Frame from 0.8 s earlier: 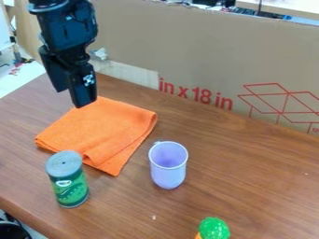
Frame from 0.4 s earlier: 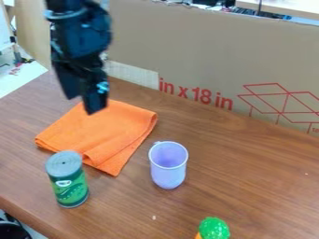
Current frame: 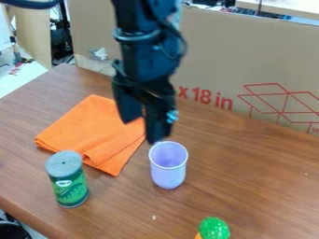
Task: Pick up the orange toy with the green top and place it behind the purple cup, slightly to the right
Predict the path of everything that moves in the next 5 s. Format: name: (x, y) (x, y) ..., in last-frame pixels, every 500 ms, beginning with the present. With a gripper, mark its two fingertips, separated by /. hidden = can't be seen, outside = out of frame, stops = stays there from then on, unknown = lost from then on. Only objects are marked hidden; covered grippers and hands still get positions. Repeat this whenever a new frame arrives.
orange toy with green top: (212, 237) (212, 237) (212, 237) (212, 237) (212, 237) (211, 237) (214, 224) (225, 166) (220, 115) (208, 125) (204, 131)
black robot gripper: (132, 120)/(158, 139) (174, 168)/(206, 198) (200, 200)/(236, 234) (202, 208)/(237, 237) (203, 216)/(238, 237) (200, 225)/(231, 237) (202, 213)/(227, 230) (210, 154)/(232, 176) (206, 106)/(226, 120) (198, 117)/(214, 130) (194, 123)/(210, 136)

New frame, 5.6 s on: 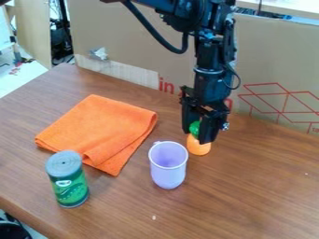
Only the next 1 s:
black robot gripper: (190, 131)/(205, 142) (172, 103)/(195, 117) (116, 90)/(140, 108)

